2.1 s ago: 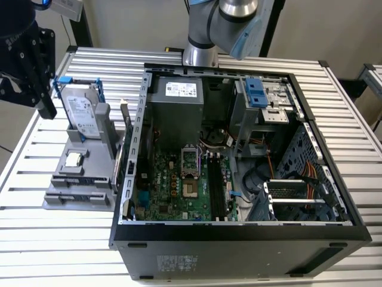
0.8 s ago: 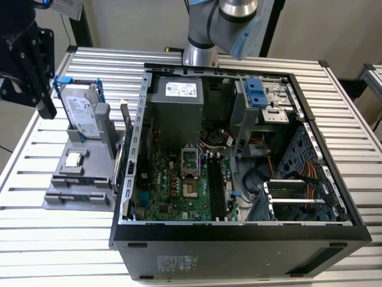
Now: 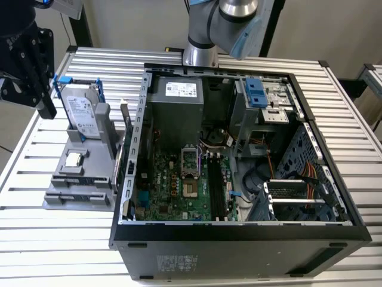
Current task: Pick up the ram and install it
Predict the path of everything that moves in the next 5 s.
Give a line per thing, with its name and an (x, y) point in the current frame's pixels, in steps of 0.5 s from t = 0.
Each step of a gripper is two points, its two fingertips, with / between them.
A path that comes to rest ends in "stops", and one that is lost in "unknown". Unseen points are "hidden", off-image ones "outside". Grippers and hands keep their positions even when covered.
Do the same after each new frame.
black two-finger gripper: (49, 118)/(51, 114) (49, 118)/(51, 114) (49, 118)/(51, 114) (48, 120)/(52, 113) (45, 124)/(54, 108) (43, 127)/(55, 105) stops

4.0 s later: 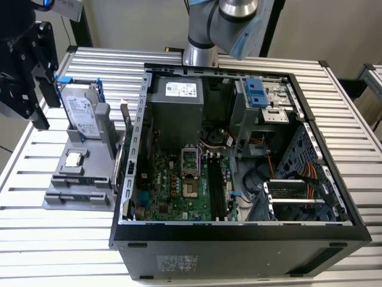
black two-finger gripper: (43, 129)/(55, 107) (43, 129)/(54, 107) (42, 130)/(54, 108) (42, 130)/(54, 108) (41, 131)/(53, 109) (42, 132)/(53, 110) (42, 133)/(54, 111) (42, 134)/(54, 113) (43, 136)/(55, 114) (44, 137)/(55, 115) (45, 139)/(56, 117)

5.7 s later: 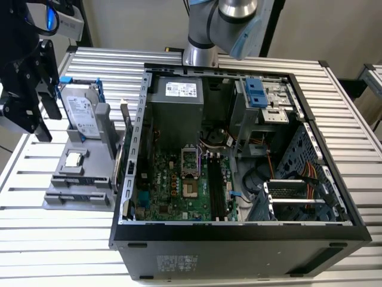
black two-finger gripper: (46, 141)/(57, 119) (46, 142)/(57, 120) (47, 143)/(57, 121) (47, 145)/(57, 122) (47, 146)/(57, 123) (47, 147)/(57, 124) (47, 148)/(57, 125) (47, 149)/(57, 126) (47, 150)/(57, 128) (47, 152)/(58, 129) (48, 153)/(58, 131)

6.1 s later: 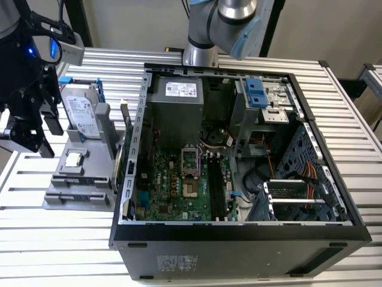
black two-finger gripper: (48, 157)/(58, 135) (49, 158)/(58, 135) (49, 158)/(59, 136) (50, 159)/(59, 137) (50, 160)/(59, 138) (50, 161)/(59, 138) (51, 161)/(60, 139) (51, 161)/(60, 139) (52, 163)/(61, 141) stops

